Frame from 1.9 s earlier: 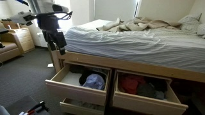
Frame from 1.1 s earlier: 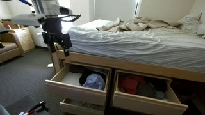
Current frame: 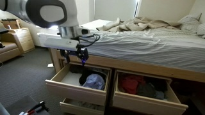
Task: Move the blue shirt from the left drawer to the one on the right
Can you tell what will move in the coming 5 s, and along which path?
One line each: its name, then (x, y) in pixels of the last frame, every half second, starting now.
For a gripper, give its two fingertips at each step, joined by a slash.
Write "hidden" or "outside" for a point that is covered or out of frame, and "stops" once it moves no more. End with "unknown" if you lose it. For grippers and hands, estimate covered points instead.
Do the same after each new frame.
gripper: (84, 64)/(70, 62) (80, 82)/(67, 77) (94, 77)/(80, 75) (110, 90)/(91, 89) (108, 92)/(89, 90) (108, 92)/(89, 90) (109, 91)/(90, 89) (105, 72)/(90, 74) (95, 78)/(81, 79) (92, 75)/(81, 75) (86, 78)/(75, 77)

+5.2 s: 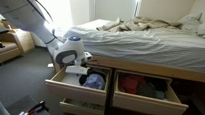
gripper: (89, 76)/(79, 75) (91, 78)/(82, 77) (97, 91)/(87, 90) (104, 90)/(93, 91) (103, 90)/(93, 91) (94, 81)/(85, 82) (95, 84)/(85, 85) (94, 77)/(86, 78) (100, 86)/(92, 86) (99, 89)/(91, 89) (101, 85)/(95, 86)

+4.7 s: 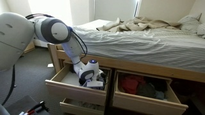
blue shirt: (94, 82) (94, 82) (94, 82) (94, 82) (95, 82) (96, 81) (98, 79) (101, 73) (109, 63) (122, 55) (157, 61)
gripper: (99, 88)/(93, 89) (101, 83)/(94, 85) (100, 84)/(95, 85) (99, 85)/(98, 85) (99, 84)/(99, 84) (102, 76)/(102, 76) (107, 66)/(107, 66) (111, 53)/(110, 53) (113, 33)/(113, 33) outside outside

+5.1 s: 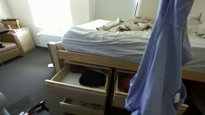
blue shirt: (162, 62) (136, 56) (143, 54) (149, 67) (138, 76) (135, 73) (133, 72) (132, 61) (137, 49) (140, 61) (143, 74)
gripper: outside outside outside (169, 2)/(169, 2) (155, 28)/(155, 28) (152, 22)/(152, 22) (150, 22)/(150, 22) (144, 5)/(143, 4) outside (172, 7)/(172, 7) (155, 39)/(155, 39)

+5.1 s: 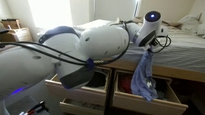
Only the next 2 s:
blue shirt: (143, 77) (141, 81) (140, 84) (140, 85) (140, 86)
gripper: (151, 42)/(151, 42) (140, 50)/(140, 50) (129, 68)/(129, 68) (129, 73)/(129, 73) (131, 73)/(130, 71)

